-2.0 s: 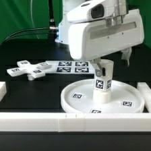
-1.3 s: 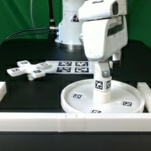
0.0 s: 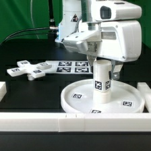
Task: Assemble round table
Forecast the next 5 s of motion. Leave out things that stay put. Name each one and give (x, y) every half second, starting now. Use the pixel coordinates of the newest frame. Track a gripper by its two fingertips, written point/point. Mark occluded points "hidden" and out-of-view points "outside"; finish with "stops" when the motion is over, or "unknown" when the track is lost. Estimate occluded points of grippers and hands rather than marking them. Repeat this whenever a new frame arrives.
white cylindrical table leg: (102, 78) (101, 77) (101, 77) (103, 77) (104, 77) (103, 77) (101, 77) (100, 76) (100, 75) (100, 75) (101, 76)
gripper: (112, 79)/(96, 74) (107, 79)/(97, 76) (105, 80)/(98, 75) (102, 80)/(105, 75) (100, 80)/(108, 75) (96, 80)/(111, 76) (93, 79)/(110, 76) (93, 78)/(109, 77) (94, 76)/(108, 77) (100, 75)/(106, 77) (102, 74)/(105, 78)

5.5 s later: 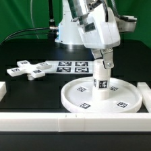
gripper: (101, 65)/(109, 67) (96, 67)/(115, 67) (92, 69)/(118, 65) (92, 70)/(119, 64) (95, 72)/(116, 65) (102, 73)/(113, 65) (104, 74)/(106, 67) (106, 78)/(97, 71) (105, 79)/(95, 73) (103, 78)/(97, 74) (100, 79)/(98, 74)

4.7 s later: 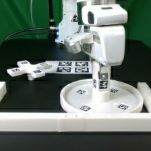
gripper: (102, 78)/(97, 74) (99, 79)/(102, 74) (98, 79)/(107, 75) (94, 79)/(108, 76) (93, 78)/(110, 76) (93, 76)/(110, 75) (93, 75)/(112, 75) (91, 74)/(117, 73) (90, 66)/(118, 63) (89, 65)/(116, 62) (88, 67)/(115, 63)

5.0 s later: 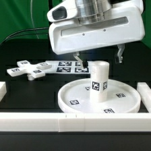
white round tabletop: (99, 98) (99, 98) (99, 98) (99, 98) (99, 98) (99, 98) (99, 97) (101, 96) (102, 96) stops
white cylindrical table leg: (99, 78) (99, 78) (99, 78) (99, 78) (99, 78) (99, 78) (99, 77) (101, 77) stops
gripper: (88, 67)/(115, 63) (88, 69)/(112, 62) (96, 71)/(109, 62) (100, 75)/(105, 64) (103, 75)/(103, 65) (102, 73)/(103, 66) (99, 73)/(105, 66) (100, 72)/(110, 66) (96, 71)/(112, 67) (94, 71)/(112, 69) (83, 63)/(110, 60)

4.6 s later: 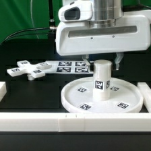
gripper: (94, 71)/(112, 69) (79, 59)/(105, 55) (78, 57)/(104, 54) (48, 61)/(72, 57) (44, 64)/(68, 59) (26, 63)/(49, 59) (21, 62)/(44, 59) (18, 60)/(41, 59) (15, 62)/(36, 62) (15, 63)/(35, 63) (18, 67)/(39, 67)

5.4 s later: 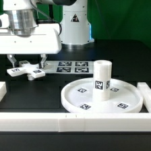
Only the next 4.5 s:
white cross-shaped table base: (29, 70) (29, 69) (32, 67) (43, 64) (66, 57) (75, 50) (93, 41) (103, 43) (109, 49) (107, 50)
gripper: (18, 68)/(39, 68) (19, 70)/(39, 70) (22, 70)/(36, 70) (37, 66)/(52, 66) (57, 60)/(72, 59) (69, 49)/(87, 47) (80, 43)/(98, 41) (91, 48)/(111, 46) (98, 52)/(118, 49) (97, 52)/(116, 50)

